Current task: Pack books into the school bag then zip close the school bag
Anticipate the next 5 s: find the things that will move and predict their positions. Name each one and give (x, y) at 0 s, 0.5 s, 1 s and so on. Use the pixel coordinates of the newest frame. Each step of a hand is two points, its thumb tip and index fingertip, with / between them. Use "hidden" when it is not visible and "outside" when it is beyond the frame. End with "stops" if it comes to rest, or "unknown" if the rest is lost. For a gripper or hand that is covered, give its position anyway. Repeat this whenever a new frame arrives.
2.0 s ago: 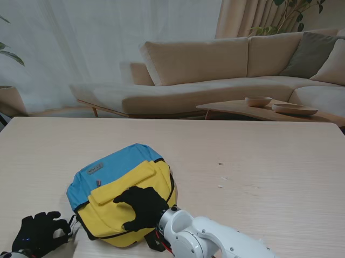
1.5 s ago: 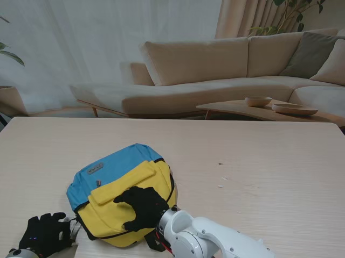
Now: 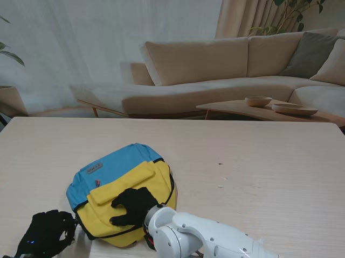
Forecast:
left hand: (73, 239)/(73, 233) (87, 242)/(88, 236) (104, 248)/(105, 240) (117, 249)/(119, 240) (129, 250)/(132, 241) (126, 247)/(128, 239) (113, 241)/(115, 234) (107, 238)/(110, 231) (109, 239)/(110, 233) (110, 240)/(111, 233) (110, 241)/(114, 232)
right hand: (111, 221)/(112, 205) (109, 219)/(112, 205) (108, 218)/(112, 204) (109, 215)/(112, 203) (109, 213)/(113, 201) (112, 210)/(113, 198) (122, 208)/(117, 193) (135, 227)/(124, 210) (127, 241)/(116, 226) (120, 252)/(111, 238) (116, 255)/(112, 246)

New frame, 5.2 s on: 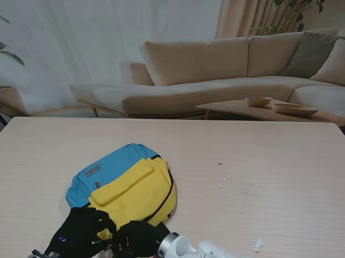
left hand: (111, 242)/(115, 231) (100, 238)/(114, 218) (101, 235)/(114, 218) (102, 232)/(108, 225) (100, 233)/(105, 226) (96, 234)/(102, 227) (91, 234)/(97, 228) (86, 232)/(91, 226) (84, 230)/(90, 220) (100, 223)/(108, 203) (129, 207)/(132, 176)
right hand: (115, 255)/(113, 248) (119, 254)/(116, 246) (126, 251)/(125, 242) (132, 249)/(131, 240) (151, 234)/(144, 225) (175, 211)/(174, 203) (180, 187)/(184, 185) (183, 174)/(188, 175) (187, 168)/(191, 171) (186, 171)/(190, 174) (185, 175)/(189, 177)

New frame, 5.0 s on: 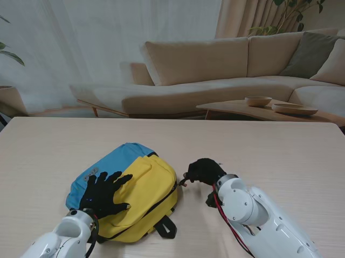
left hand: (129, 206)/(132, 176) (121, 217)/(130, 185) (116, 213)/(128, 183) (111, 208)/(126, 181) (108, 204)/(126, 181) (108, 205)/(127, 187) (110, 208)/(124, 186) (128, 210)/(138, 182) (130, 214)/(142, 184) (126, 218)/(140, 187) (122, 218)/(139, 187)
right hand: (184, 175)/(189, 178) (187, 167)/(192, 170) (186, 182)/(190, 182) (183, 200)/(188, 197) (180, 219)/(184, 214) (174, 236)/(178, 229) (173, 229)/(179, 222) (177, 215)/(186, 210) (184, 190)/(191, 190) (181, 167)/(191, 169) (177, 159)/(188, 162)

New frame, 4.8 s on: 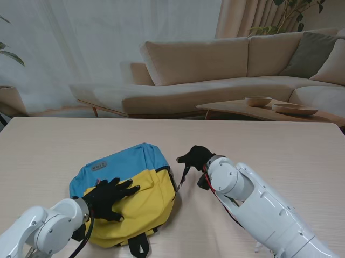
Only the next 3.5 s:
left hand: (123, 219)/(139, 187) (122, 218)/(140, 187) (121, 217)/(141, 187) (120, 218)/(141, 189) (120, 219)/(144, 193) (123, 222)/(144, 196) (128, 210)/(143, 183) (139, 179)/(144, 152)
right hand: (177, 160)/(188, 163) (178, 157)/(188, 161) (178, 154)/(188, 158) (172, 150)/(182, 155) (168, 146)/(178, 151) (166, 145)/(173, 147) (172, 142)/(175, 137) (179, 155)/(177, 137)

